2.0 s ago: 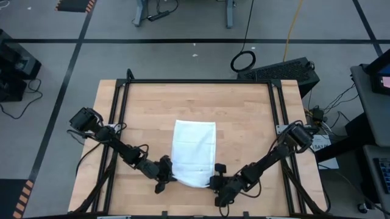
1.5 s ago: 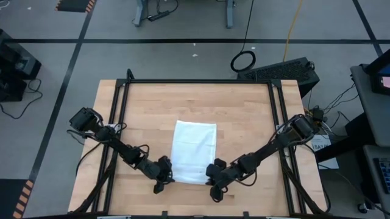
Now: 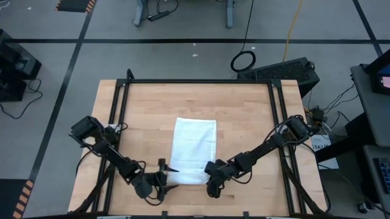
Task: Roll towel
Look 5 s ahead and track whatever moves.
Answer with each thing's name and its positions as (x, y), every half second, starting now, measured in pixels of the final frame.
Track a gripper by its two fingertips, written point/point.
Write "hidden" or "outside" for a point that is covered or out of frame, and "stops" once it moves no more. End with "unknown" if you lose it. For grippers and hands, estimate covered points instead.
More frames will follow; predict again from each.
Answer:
white towel: (193, 151) (195, 152) (199, 154) (199, 152) (200, 151) (200, 150) stops
robot's left gripper: (179, 173)/(178, 186) (179, 176)/(179, 176) (180, 174)/(180, 174) (181, 169)/(181, 169) (181, 166)/(181, 167) (180, 166)/(180, 166) (181, 162)/(182, 163) (181, 157)/(181, 166) (178, 165)/(175, 175) (180, 160)/(176, 172) (179, 160)/(177, 168)
robot's right gripper: (207, 183)/(207, 183) (208, 186)/(208, 186) (213, 185)/(212, 178) (211, 196)/(211, 182) (203, 193)/(203, 182) (201, 187)/(203, 176) (204, 185)/(206, 174) stops

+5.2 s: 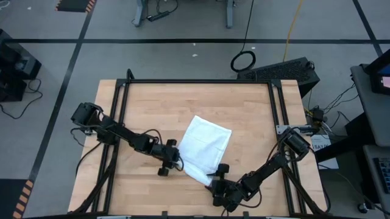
white towel: (203, 150) (200, 152) (201, 150) (200, 148) (193, 152) (196, 156) stops
robot's left gripper: (178, 161)/(177, 165) (177, 166)/(176, 167) (177, 163)/(177, 163) (177, 161)/(177, 162) (176, 173)/(176, 173) (172, 174)/(170, 180) (173, 173)/(170, 181) (179, 174)/(174, 187) (181, 172)/(177, 185) (178, 178)/(178, 180) (173, 175)/(173, 176)
robot's right gripper: (205, 186)/(207, 175) (208, 193)/(209, 180) (201, 188)/(203, 175) (200, 180)/(203, 171) (203, 181)/(205, 176) (207, 184)/(208, 183) (208, 184)/(208, 184) (208, 185)/(208, 184) (208, 185)/(208, 184) (208, 185)/(208, 184) (211, 189)/(211, 180)

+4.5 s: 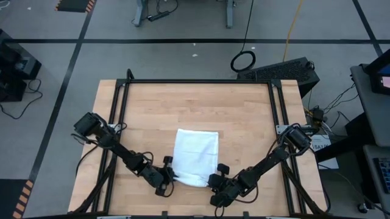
robot's left gripper: (178, 178)/(178, 180) (173, 175)/(173, 176) (172, 174)/(172, 174) (172, 173)/(172, 173) (170, 175)/(169, 182) (172, 171)/(171, 186) (173, 174)/(170, 186) (173, 179)/(172, 185) (175, 171)/(172, 186) (173, 181)/(171, 188) (171, 167)/(171, 168)
robot's right gripper: (208, 185)/(208, 184) (211, 189)/(211, 180) (205, 191)/(207, 180) (201, 186)/(203, 176) (201, 186)/(201, 184) (201, 187)/(201, 186) (201, 187)/(201, 186) (202, 189)/(202, 188) (202, 189)/(202, 188) (202, 188)/(202, 187) (203, 177)/(203, 176)

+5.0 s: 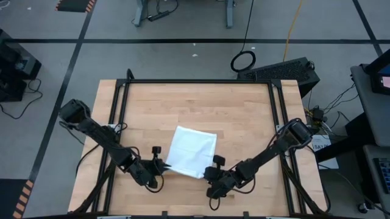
white towel: (191, 152) (190, 156) (189, 159) (190, 159) (189, 161) (187, 163) (186, 163) (186, 161) stops
robot's left gripper: (171, 167)/(171, 168) (168, 179)/(168, 180) (168, 177)/(168, 177) (169, 176)/(169, 177) (169, 178)/(169, 178) (167, 186)/(167, 186) (164, 182)/(164, 183) (165, 175)/(165, 176) stops
robot's right gripper: (203, 177)/(203, 176) (204, 184)/(204, 183) (208, 185)/(208, 180) (208, 193)/(209, 183) (200, 192)/(201, 180) (197, 189)/(197, 187) (197, 190)/(197, 189) (197, 188)/(197, 185) (204, 192)/(203, 182) (202, 203)/(200, 192) (197, 189)/(195, 180)

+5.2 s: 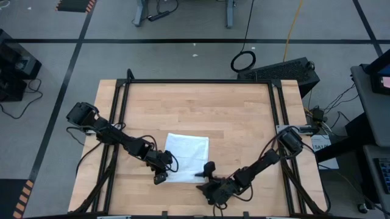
robot's left gripper: (165, 174)/(165, 174) (167, 174)/(167, 175) (169, 168)/(169, 174) (168, 164)/(166, 173) (169, 166)/(167, 181) (170, 167)/(169, 176) (169, 177)/(169, 178) (169, 178)/(169, 178) (170, 176)/(170, 176) (171, 177)/(171, 178) (173, 175)/(173, 175)
robot's right gripper: (196, 185)/(195, 175) (196, 181)/(197, 169) (197, 182)/(199, 170) (198, 182)/(200, 169) (198, 182)/(200, 170) (198, 182)/(200, 170) (200, 184)/(200, 171) (204, 191)/(202, 177) (198, 183)/(198, 169) (193, 183)/(192, 169) (194, 179)/(194, 172)

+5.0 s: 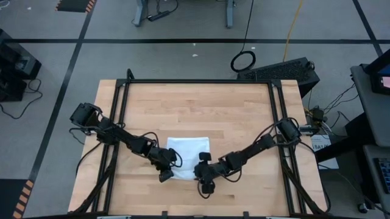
white towel: (188, 159) (188, 159) (187, 159) (187, 159) (188, 159) (188, 159) (187, 159) (187, 159) (185, 159) (182, 158) (180, 158)
robot's left gripper: (173, 175)/(173, 175) (168, 174)/(168, 180) (171, 172)/(170, 180) (175, 180)/(174, 189) (178, 172)/(177, 186) (176, 173)/(175, 186) (175, 169)/(175, 182) (175, 173)/(175, 179) (175, 176)/(175, 177) (171, 177)/(171, 178) (169, 176)/(169, 177)
robot's right gripper: (194, 179)/(194, 172) (195, 176)/(195, 175) (195, 176)/(195, 175) (196, 176)/(196, 175) (196, 175)/(196, 175) (195, 174)/(195, 174) (195, 174)/(195, 174) (195, 175)/(196, 174) (199, 179)/(198, 169) (207, 186)/(206, 173) (199, 176)/(197, 164)

